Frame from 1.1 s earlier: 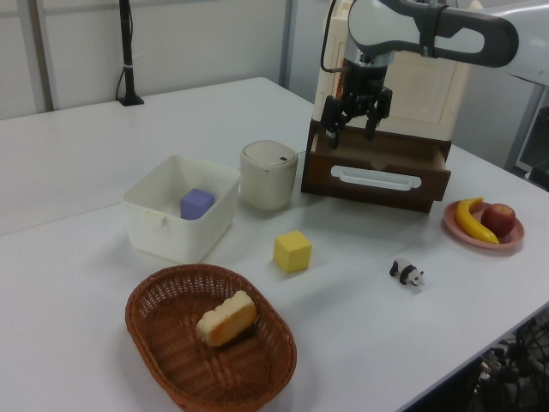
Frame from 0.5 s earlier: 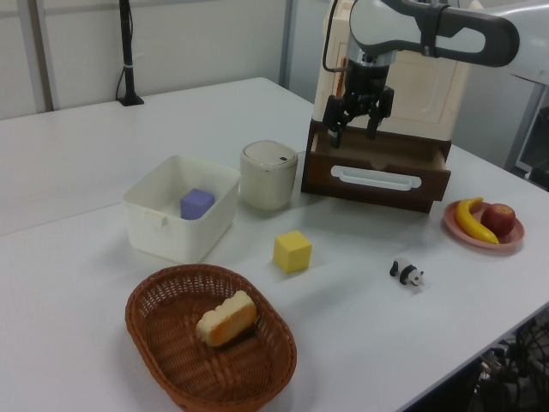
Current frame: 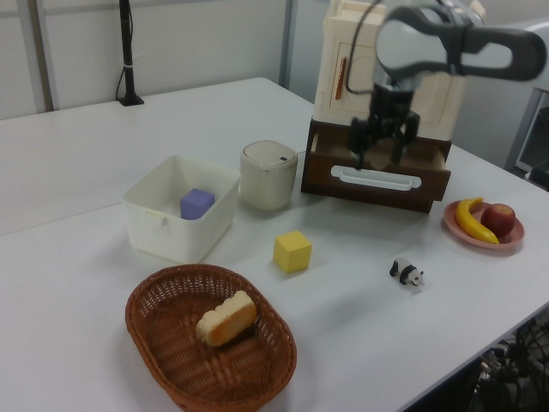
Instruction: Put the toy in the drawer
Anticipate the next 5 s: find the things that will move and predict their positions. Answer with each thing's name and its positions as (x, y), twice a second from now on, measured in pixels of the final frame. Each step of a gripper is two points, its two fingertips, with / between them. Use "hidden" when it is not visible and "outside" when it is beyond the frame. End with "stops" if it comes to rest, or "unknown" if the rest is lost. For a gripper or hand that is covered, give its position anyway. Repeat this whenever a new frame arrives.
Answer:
black and white panda toy: (407, 272) (407, 272) (407, 272) (407, 272) (407, 271) (403, 264) (374, 234) (360, 194) (370, 161) (391, 151) (402, 154)
gripper: (392, 162)/(357, 168) (418, 208)/(384, 215) (419, 243)/(386, 250) (419, 259)/(387, 265) (409, 263)/(394, 266) (405, 257)/(391, 261) (371, 218)/(357, 219) (355, 185)/(340, 183) (374, 155)/(359, 151) (402, 143)/(388, 138) (407, 149)/(394, 144)

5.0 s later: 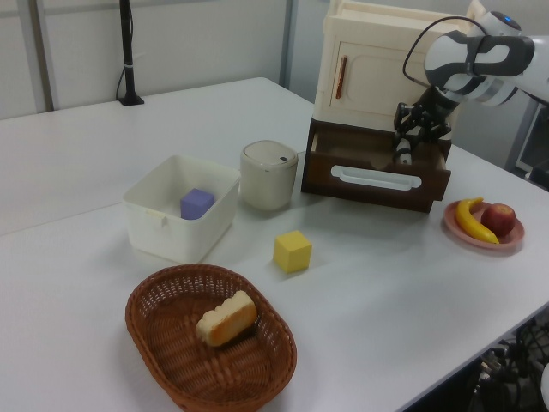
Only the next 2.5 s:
black and white panda toy: (403, 154) (383, 166) stops
gripper: (408, 149)/(394, 144) (411, 152)/(382, 141) (391, 145)/(362, 136) (352, 126)/(321, 118) (360, 147)/(330, 156) (368, 148)/(335, 159)

